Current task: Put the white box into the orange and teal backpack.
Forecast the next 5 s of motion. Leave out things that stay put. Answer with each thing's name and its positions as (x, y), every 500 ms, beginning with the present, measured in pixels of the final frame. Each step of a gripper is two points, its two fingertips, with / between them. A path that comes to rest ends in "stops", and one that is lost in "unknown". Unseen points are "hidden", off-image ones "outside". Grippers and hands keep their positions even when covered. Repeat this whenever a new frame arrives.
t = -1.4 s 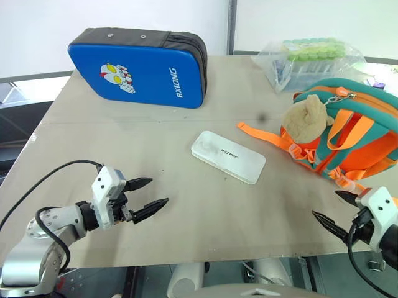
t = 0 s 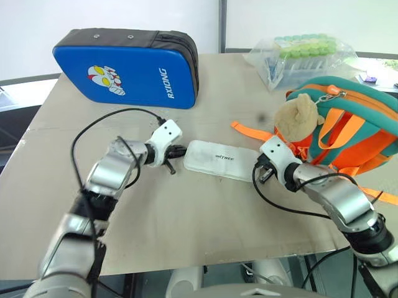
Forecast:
white flat box: (223, 161) (215, 177) (207, 179) (200, 178) (203, 168) (197, 152) (185, 127) (173, 102) (153, 97) (178, 115) hidden
orange and teal backpack: (345, 128) (345, 128) (345, 128) (345, 128) (345, 128) (338, 126) (322, 122) (305, 118) (272, 127) (274, 133) (268, 135)
beige plush zipper charm: (297, 119) (297, 119) (299, 119) (302, 119) (305, 120) (296, 115) (270, 102) (244, 89) (218, 121) (229, 136) (222, 138)
left gripper: (189, 152)/(188, 150) (169, 181)/(164, 179) (179, 183)/(174, 184) (197, 179)/(193, 184) (196, 171)/(193, 175) (191, 154)/(188, 159) (182, 132)/(179, 136) (172, 110)/(169, 113) (150, 109)/(147, 112) (176, 133)/(173, 116) (244, 135)/(242, 121)
right gripper: (253, 164)/(255, 161) (245, 165)/(247, 162) (240, 165)/(241, 163) (236, 165)/(238, 163) (266, 181)/(283, 166) (290, 183)/(310, 169) (267, 150)/(280, 143) (244, 117)/(249, 118) (243, 149)/(248, 147) (255, 157)/(259, 153) (244, 156)/(249, 152)

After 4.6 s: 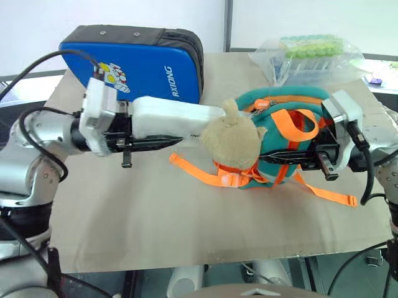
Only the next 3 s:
orange and teal backpack: (275, 134) (266, 135) (263, 130) (260, 126) (258, 113) (256, 112) (261, 121)
beige plush zipper charm: (232, 138) (219, 138) (223, 133) (228, 129) (188, 114) (188, 148) (177, 151)
left gripper: (183, 138)/(180, 117) (259, 134)/(257, 122) (251, 134)/(247, 129) (243, 135)/(237, 135) (198, 117)/(194, 121) (197, 149)/(193, 152) (188, 160)/(168, 143)
right gripper: (257, 157)/(262, 153) (241, 155)/(246, 152) (245, 149)/(250, 145) (250, 142)/(254, 138) (277, 85)/(280, 84) (277, 89)/(280, 86) (284, 150)/(305, 124)

